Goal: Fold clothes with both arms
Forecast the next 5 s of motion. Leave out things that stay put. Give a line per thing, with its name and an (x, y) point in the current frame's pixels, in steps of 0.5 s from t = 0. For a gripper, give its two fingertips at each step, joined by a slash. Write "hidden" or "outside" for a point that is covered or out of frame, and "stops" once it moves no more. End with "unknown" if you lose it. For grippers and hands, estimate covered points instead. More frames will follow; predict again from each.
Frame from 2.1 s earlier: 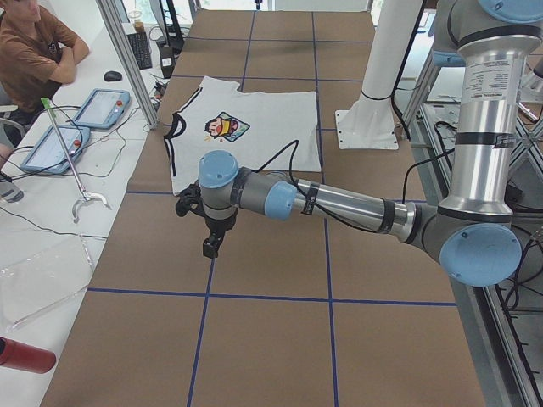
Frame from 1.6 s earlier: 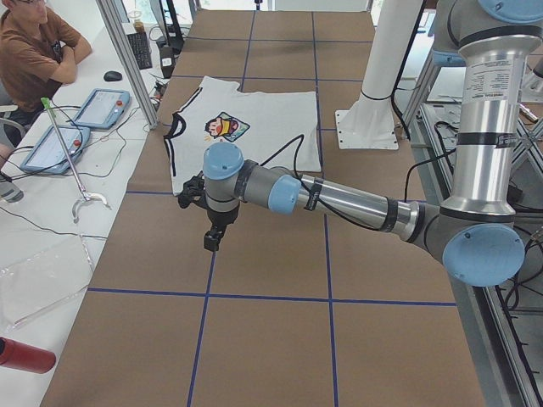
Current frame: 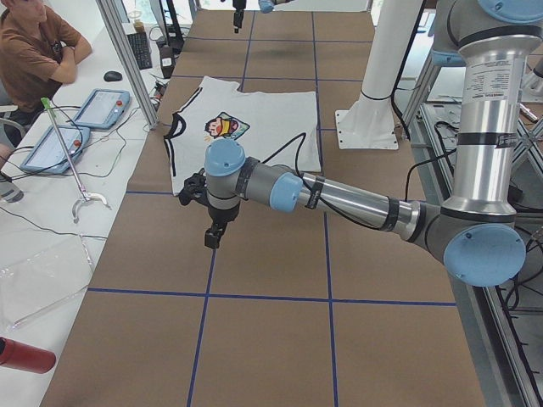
robot's left gripper: (216, 245)/(230, 221) (215, 244)/(230, 219) (215, 243)/(230, 219) (215, 242)/(230, 218) (215, 242)/(230, 218) (215, 242)/(230, 218) (215, 242)/(230, 218) (215, 241)/(230, 217) (215, 238)/(230, 214) stops
robot's right gripper: (238, 34)/(241, 29) (217, 49)/(222, 43) (208, 67)/(213, 61) (205, 76)/(211, 70) (205, 78)/(209, 74) (206, 79)/(208, 76) (206, 78)/(206, 78) (200, 83)/(200, 83) (199, 96)/(199, 96) stops

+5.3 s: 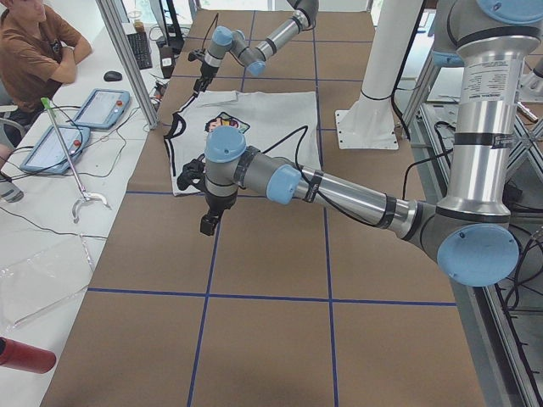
robot's left gripper: (210, 232)/(226, 209) (198, 218)/(210, 195) (196, 203)/(202, 181) (188, 200)/(191, 180) (180, 197)/(184, 182) (179, 198)/(182, 186) (179, 196)/(182, 188) (179, 191)/(179, 191) (180, 169)/(180, 169) (193, 143)/(193, 143) (187, 142)/(187, 142)
robot's right gripper: (197, 97)/(203, 92) (211, 75)/(219, 71) (232, 55)/(239, 53) (240, 51)/(246, 49) stops

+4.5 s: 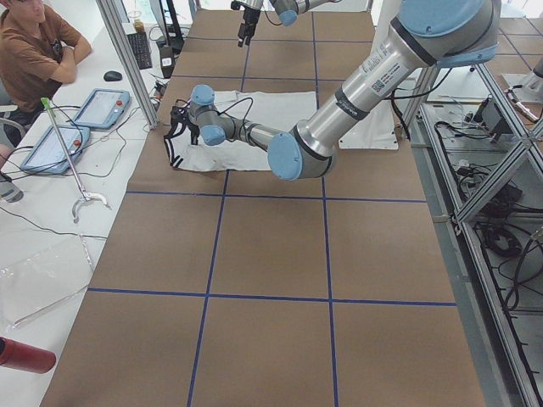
robot's left gripper: (193, 142)/(193, 142) (187, 142)/(187, 142) (189, 142)/(191, 133) (206, 139)/(208, 125) (229, 135)/(231, 120) (248, 133)/(250, 117) (254, 134)/(256, 118) (255, 132)/(257, 116) stops
robot's right gripper: (241, 48)/(247, 46) (240, 48)/(247, 47) (239, 52)/(246, 49) (245, 55)/(253, 51) (263, 59)/(273, 56) (286, 72)/(297, 67) (300, 79)/(312, 75) (307, 82)/(320, 78) (314, 90)/(326, 86) (314, 94)/(324, 89) (313, 94)/(322, 90)

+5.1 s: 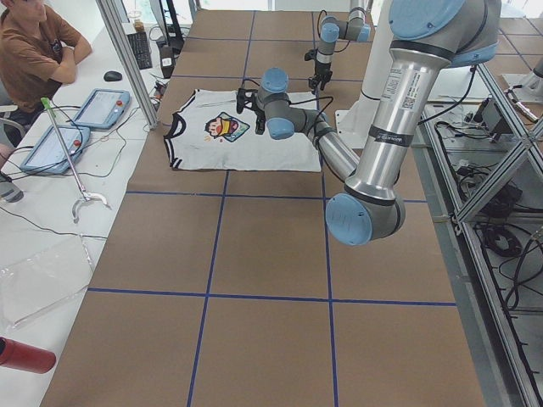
robot's left gripper: (257, 131)/(259, 115) (257, 132)/(259, 116) (257, 134)/(259, 118) (260, 138)/(262, 122) (284, 152)/(282, 137) (304, 165)/(299, 152) (319, 171)/(313, 159) (320, 172)/(315, 162) (320, 173)/(317, 167) (320, 168)/(320, 168) (327, 152)/(327, 151)
robot's right gripper: (313, 94)/(322, 91) (315, 94)/(318, 93) (315, 94)/(315, 94) (314, 90)/(314, 90) (317, 89)/(317, 88) (317, 89)/(317, 88) (317, 88)/(317, 88) (317, 88)/(317, 88) (317, 88)/(317, 88) (316, 87)/(316, 87) (321, 85)/(321, 85)

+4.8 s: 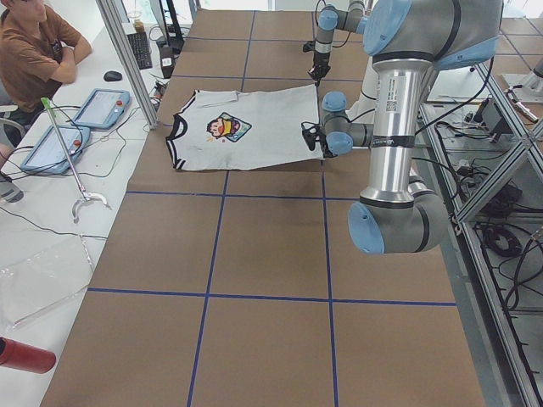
white printed T-shirt: (247, 128) (250, 127) (253, 125) (251, 125) (243, 126) (235, 126) stops
robot's left gripper: (325, 157)/(325, 156) (331, 144)/(331, 144) (335, 127)/(335, 127) (294, 123)/(294, 122) (251, 132)/(251, 132) (228, 142)/(228, 142) (214, 151)/(214, 151) (209, 158)/(209, 158) (205, 170)/(205, 162) (202, 169)/(202, 160) (206, 164)/(207, 154)
robot's right gripper: (317, 86)/(317, 86) (330, 79)/(331, 79) (328, 67)/(328, 67) (299, 63)/(299, 63) (263, 67)/(263, 67) (230, 72)/(230, 72) (220, 79)/(220, 79) (219, 83)/(219, 83) (215, 85)/(221, 83) (218, 81)/(231, 76) (247, 85)/(260, 82)

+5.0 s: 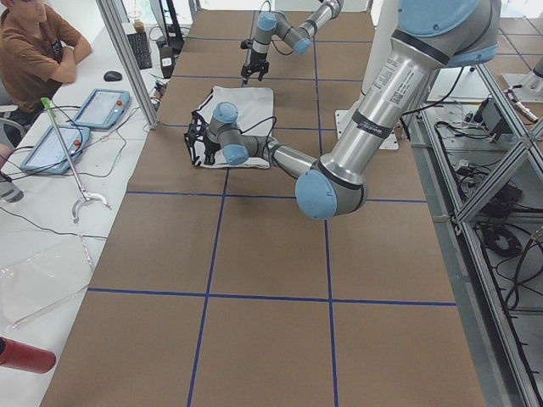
white printed T-shirt: (233, 127) (233, 127) (235, 126) (242, 124) (248, 121) (260, 118) (278, 114) (293, 111) stops
robot's left gripper: (206, 164)/(206, 154) (207, 163)/(207, 153) (207, 162)/(207, 153) (207, 161)/(207, 152) (208, 156)/(209, 146) (230, 146)/(230, 135) (259, 143)/(256, 129) (284, 148)/(278, 135) (291, 154)/(285, 143) (295, 155)/(290, 146) (293, 155)/(290, 149)
robot's right gripper: (246, 85)/(259, 82) (260, 91)/(273, 87) (263, 92)/(273, 89) (268, 91)/(269, 91) (278, 86)/(278, 86) (316, 77)/(317, 77) (344, 73)/(347, 70) (311, 72)/(323, 66) (275, 63)/(289, 60) (270, 65)/(284, 62) (270, 67)/(284, 64)

